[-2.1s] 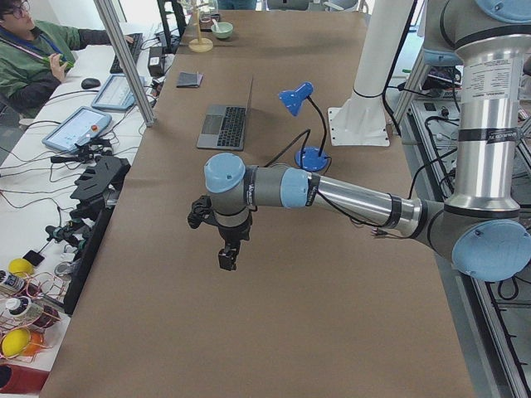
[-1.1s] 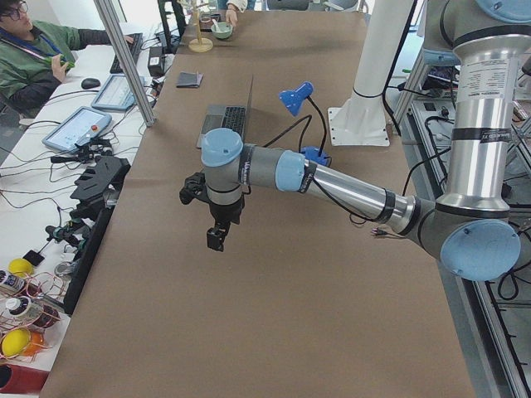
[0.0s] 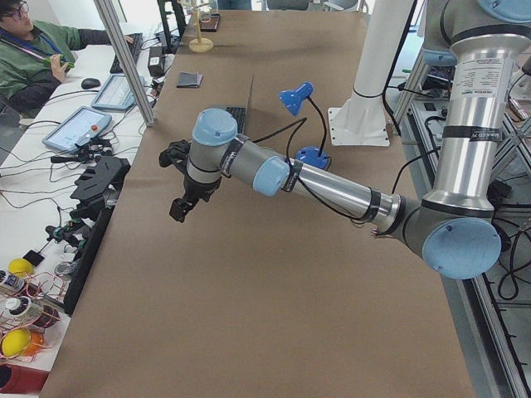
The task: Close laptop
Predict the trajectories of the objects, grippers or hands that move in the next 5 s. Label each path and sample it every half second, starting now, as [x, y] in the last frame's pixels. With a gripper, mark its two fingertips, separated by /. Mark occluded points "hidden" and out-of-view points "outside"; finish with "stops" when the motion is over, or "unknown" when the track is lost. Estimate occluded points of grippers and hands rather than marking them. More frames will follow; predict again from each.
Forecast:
robot's left gripper: [181, 220]/[204, 201] [192, 203]/[211, 181] [211, 182]/[224, 160] [230, 159]/[239, 138] [240, 146]/[245, 128] [246, 130]/[246, 130] [252, 126]/[252, 126] [263, 115]/[263, 115] [259, 108]/[259, 108] [254, 108]/[254, 108] [252, 109]/[252, 109]
robot's right gripper: outside outside [268, 9]/[268, 5] [272, 24]/[274, 19] [279, 35]/[280, 31] [282, 44]/[282, 44] [281, 57]/[281, 57] [277, 66]/[277, 66] [273, 74]/[273, 74] [267, 77]/[267, 77] [255, 79]/[255, 79]

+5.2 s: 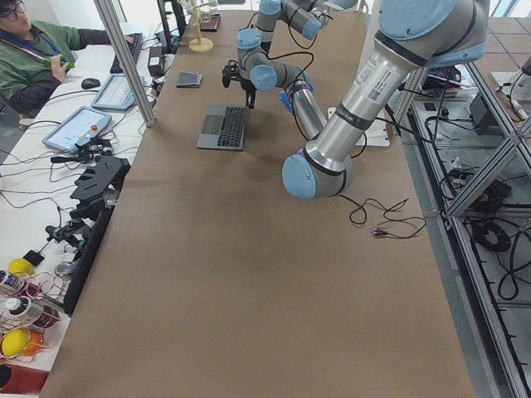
robot's left gripper: [251, 108]/[251, 108] [246, 109]/[246, 109] [238, 109]/[238, 109] [225, 111]/[225, 111] [215, 115]/[215, 115] [209, 120]/[209, 120] [201, 127]/[201, 127] [197, 139]/[197, 139] [201, 144]/[201, 144] [199, 133]/[199, 133] [205, 122]/[207, 118]
robot's right gripper: [251, 79]/[251, 79] [245, 82]/[245, 82] [239, 83]/[239, 83] [234, 83]/[234, 83] [226, 88]/[226, 88] [216, 94]/[216, 94] [210, 100]/[210, 100] [208, 105]/[208, 105] [210, 109]/[210, 109] [206, 101]/[206, 101] [210, 73]/[211, 72]

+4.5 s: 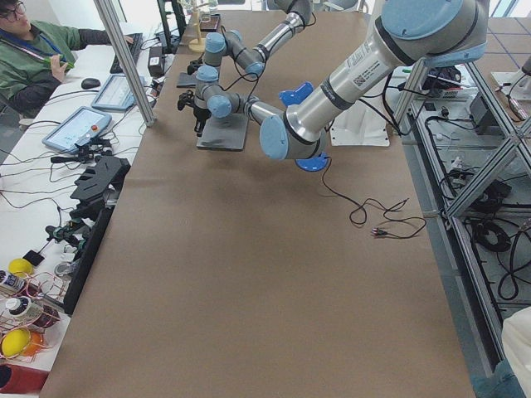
robot's left gripper: [199, 132]/[199, 132] [206, 122]/[208, 117] [205, 137]/[215, 122] [200, 191]/[214, 173] [220, 248]/[234, 225] [232, 269]/[242, 242] [233, 263]/[243, 237] stops
robot's right gripper: [205, 100]/[205, 100] [211, 71]/[212, 70] [229, 40]/[231, 34] [253, 16]/[253, 9] [272, 6]/outside [279, 7]/outside stops

